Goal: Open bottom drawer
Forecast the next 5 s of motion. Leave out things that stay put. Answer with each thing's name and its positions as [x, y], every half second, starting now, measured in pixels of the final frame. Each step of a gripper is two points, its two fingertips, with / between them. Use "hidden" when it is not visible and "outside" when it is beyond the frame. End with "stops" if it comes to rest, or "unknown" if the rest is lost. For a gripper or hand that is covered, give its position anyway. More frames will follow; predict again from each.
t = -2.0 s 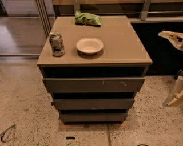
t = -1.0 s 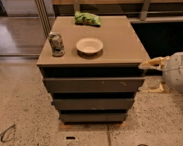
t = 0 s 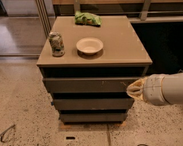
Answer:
robot gripper: [127, 89]/[127, 92] [124, 98]/[124, 100] [120, 107]/[120, 109] [117, 115]/[117, 117] [116, 118]/[115, 121] [114, 122]/[114, 124] [112, 126]/[112, 128] [112, 126]/[112, 128] [112, 121]/[112, 135] [112, 115]/[111, 140] [111, 113]/[110, 139]

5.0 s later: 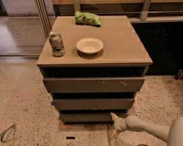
robot gripper: [111, 113]/[110, 139] [109, 111]/[108, 136] [108, 110]/[108, 134] [108, 110]/[107, 133] [107, 110]/[107, 133] [107, 111]/[107, 134] [107, 112]/[108, 135] [107, 113]/[109, 136] [108, 116]/[111, 139] [109, 119]/[112, 143] [108, 123]/[114, 145]

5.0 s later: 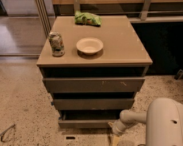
robot gripper: [108, 123]/[114, 145] [109, 123]/[114, 145] [109, 122]/[114, 145] [109, 120]/[113, 145] [108, 118]/[113, 143] [108, 117]/[112, 141] [107, 115]/[111, 139] [106, 117]/[111, 139] [107, 118]/[111, 141] [107, 119]/[112, 142] [107, 121]/[113, 144]

